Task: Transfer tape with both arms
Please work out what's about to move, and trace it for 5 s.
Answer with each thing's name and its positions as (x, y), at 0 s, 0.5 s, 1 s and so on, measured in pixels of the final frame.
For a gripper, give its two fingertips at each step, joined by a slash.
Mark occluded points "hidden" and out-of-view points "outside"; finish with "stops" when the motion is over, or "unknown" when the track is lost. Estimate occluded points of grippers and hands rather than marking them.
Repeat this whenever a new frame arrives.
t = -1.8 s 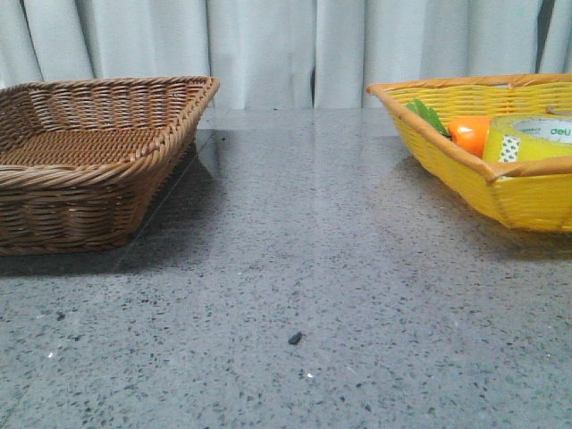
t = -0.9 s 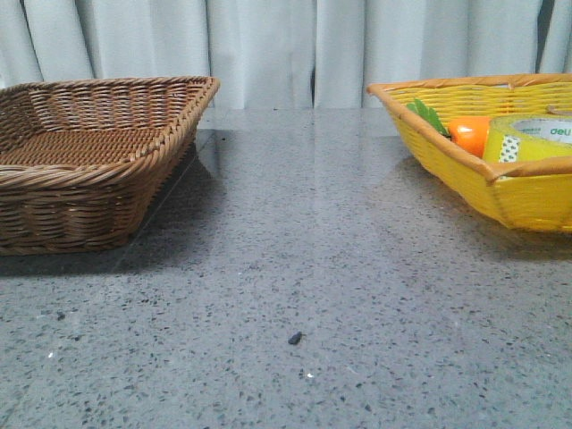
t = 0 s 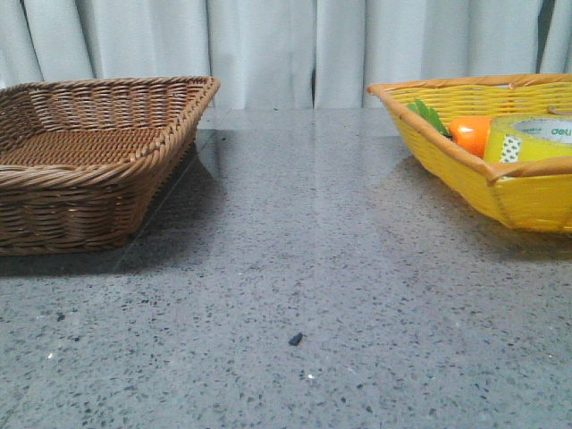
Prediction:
yellow tape roll: (552, 158) (552, 158) (552, 158) (552, 158) (552, 158) (552, 158) (558, 160) (482, 147) (386, 131) (318, 174) (309, 200)
robot's right gripper: outside outside outside outside (539, 87)/outside (518, 157)/(570, 148) (535, 176)/(558, 173) (545, 156)/(556, 155) (393, 5)/(404, 5) (283, 182)/(296, 178) (278, 159)/(307, 149)

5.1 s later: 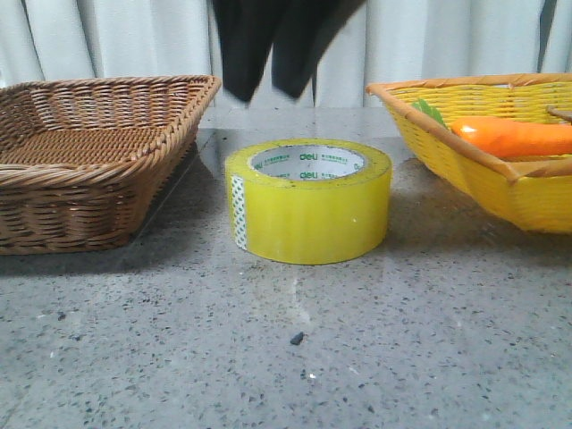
yellow tape roll: (308, 200) (308, 200) (306, 200) (304, 199) (302, 166) (171, 32) (64, 82) (61, 147) (63, 158) stops
robot's left gripper: outside outside (335, 145)/(391, 162) (353, 221)/(399, 244) (365, 220)/(382, 227) (291, 4)/(308, 3) (141, 108)/(155, 111) (136, 172)/(152, 176) (116, 108)/(140, 112) outside outside
robot's right gripper: (283, 119)/(313, 112) outside outside stops

